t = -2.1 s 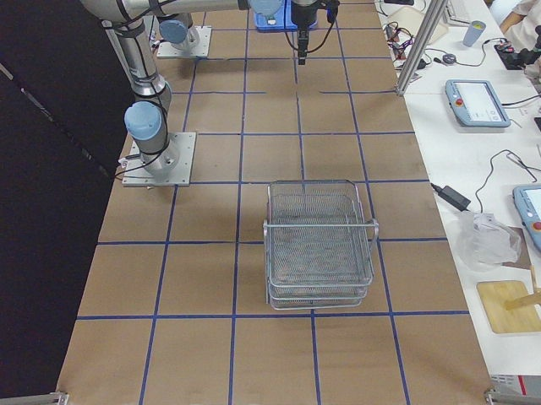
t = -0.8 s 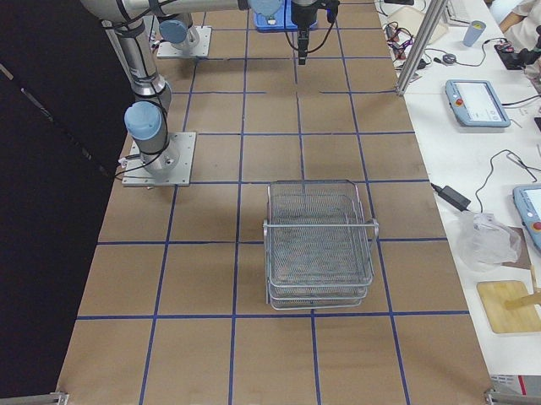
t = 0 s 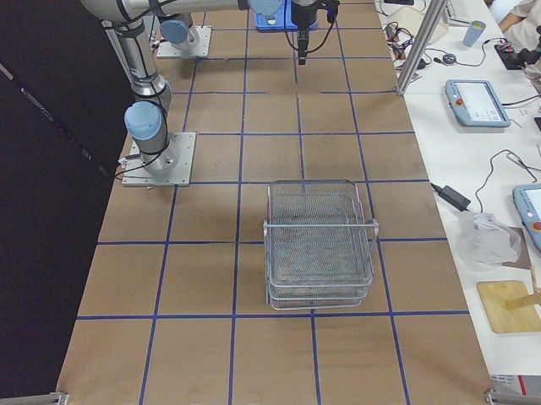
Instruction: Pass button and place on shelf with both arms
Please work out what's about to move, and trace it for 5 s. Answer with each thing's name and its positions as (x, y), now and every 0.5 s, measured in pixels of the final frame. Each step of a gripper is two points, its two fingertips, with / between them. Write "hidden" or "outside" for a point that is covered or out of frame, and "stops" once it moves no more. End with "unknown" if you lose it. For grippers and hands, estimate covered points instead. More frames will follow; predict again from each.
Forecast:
robot's left gripper: outside outside outside outside outside (291, 4)/(306, 2) (290, 12)/(305, 10) (289, 14)/(305, 12) (293, 16)/(300, 16) (295, 13)/(302, 12) (303, 7)/(311, 7)

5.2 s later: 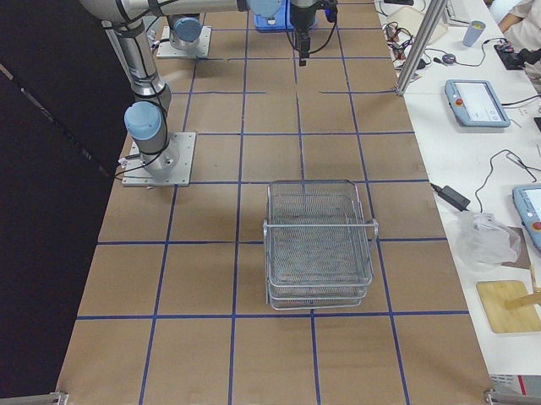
robot's left gripper: (305, 9)/(313, 9) (302, 22)/(311, 22) (295, 31)/(304, 31) (291, 37)/(301, 37) (290, 39)/(300, 39) (287, 40)/(297, 40) stops
robot's right gripper: (299, 49)/(303, 65) (292, 43)/(304, 60) (281, 38)/(301, 51) (280, 39)/(305, 45) (285, 40)/(309, 41) (284, 37)/(308, 38) (278, 42)/(302, 45) (276, 42)/(300, 45) (275, 40)/(297, 44) (281, 42)/(293, 44) (282, 42)/(293, 44)

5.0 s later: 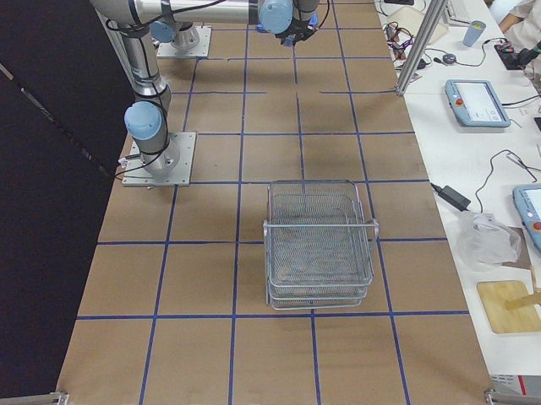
red-capped push button with blue base: (288, 40) (291, 43) (296, 73) (303, 119) (311, 165) (310, 184) (308, 198) (307, 203) stops
robot's left gripper: (286, 36)/(298, 36) (284, 32)/(308, 31) (287, 30)/(310, 29) (289, 17)/(309, 17) outside outside outside outside outside outside outside
robot's right gripper: (282, 42)/(293, 44) (283, 43)/(293, 44) (293, 66)/(304, 67) (306, 118)/(318, 119) (306, 172)/(318, 173) (299, 197)/(312, 198) (298, 201)/(313, 203) (292, 187)/(322, 192) (294, 131)/(322, 138) (292, 72)/(318, 79) (295, 50)/(313, 61)

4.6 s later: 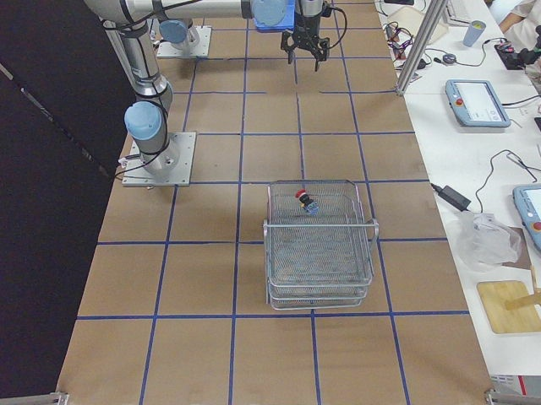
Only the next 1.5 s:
robot's right gripper: (292, 63)/(316, 70) (297, 49)/(312, 62) (302, 53)/(306, 70) (302, 58)/(303, 74)

